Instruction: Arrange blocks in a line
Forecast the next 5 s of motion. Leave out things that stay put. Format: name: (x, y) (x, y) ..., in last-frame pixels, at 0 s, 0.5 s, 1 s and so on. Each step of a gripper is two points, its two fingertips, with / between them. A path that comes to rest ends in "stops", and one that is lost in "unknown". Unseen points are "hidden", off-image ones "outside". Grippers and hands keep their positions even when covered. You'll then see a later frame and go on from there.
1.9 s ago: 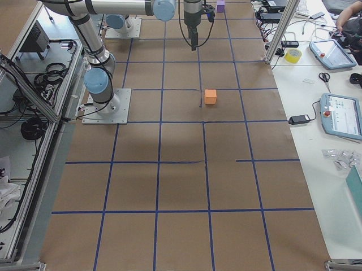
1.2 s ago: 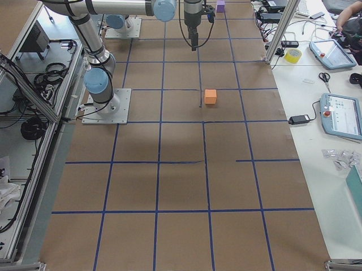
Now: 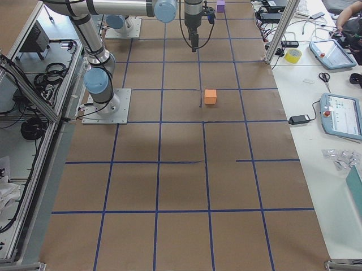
robot's right gripper: (191, 41)/(194, 52) (191, 41)/(193, 52) (191, 41)/(191, 52) (192, 41)/(192, 52) (192, 44)/(192, 54) (192, 48)/(192, 58) (194, 57)/(195, 68) (199, 70)/(201, 81) (205, 83)/(207, 94) (210, 86)/(211, 97) (211, 90)/(211, 101)

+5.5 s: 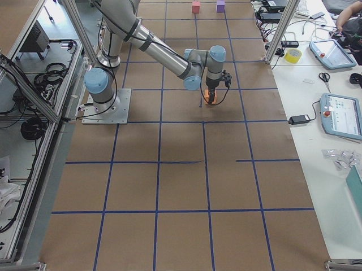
orange block: (210, 97) (213, 94) (215, 80) (218, 65) (218, 55) (214, 53) stops
robot's left gripper: outside outside outside outside outside outside outside outside outside outside/(211, 5) (214, 20)/(216, 27)
robot's right gripper: (209, 92)/(210, 103) (211, 93)/(212, 99) (218, 76)/(218, 82) (219, 59)/(219, 65) (216, 52)/(217, 57) (212, 51)/(213, 57) (213, 49)/(213, 56) (215, 42)/(216, 51) (218, 38)/(219, 48) (204, 43)/(206, 53) (198, 44)/(200, 54)

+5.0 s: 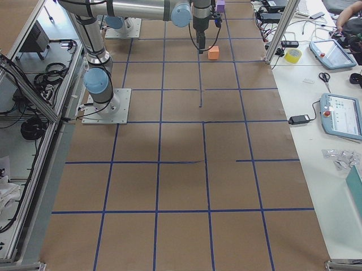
orange block: (213, 53) (213, 53) (213, 53) (215, 48) (217, 38) (220, 29) (220, 19) (219, 8) (216, 3) (213, 3) (210, 6)
robot's left gripper: (214, 20)/(216, 27) (215, 35)/(217, 42) (216, 42)/(219, 48) (212, 50)/(216, 56) (213, 52)/(215, 56) (219, 35)/(220, 40) (221, 16)/(222, 21) (218, 7)/(218, 11) (215, 3)/(216, 7) (212, 2)/(213, 6) (211, 4)/(211, 7)
robot's right gripper: (198, 44)/(200, 54) (196, 40)/(197, 50) (193, 36)/(194, 48) (192, 36)/(193, 48) (191, 36)/(191, 48) (190, 36)/(191, 48) stops

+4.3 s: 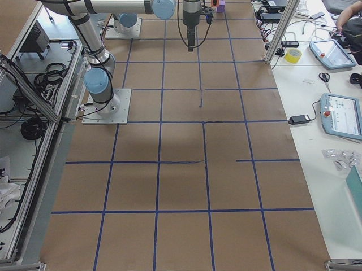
orange block: (214, 2) (211, 4) (209, 6) stops
robot's left gripper: (214, 3)/(214, 6) (211, 3)/(212, 6) (209, 7)/(210, 10) (208, 10)/(208, 13) (208, 5)/(209, 11) (210, 2)/(210, 8) (212, 4)/(213, 11) outside/(210, 7) outside/(204, 1) outside outside

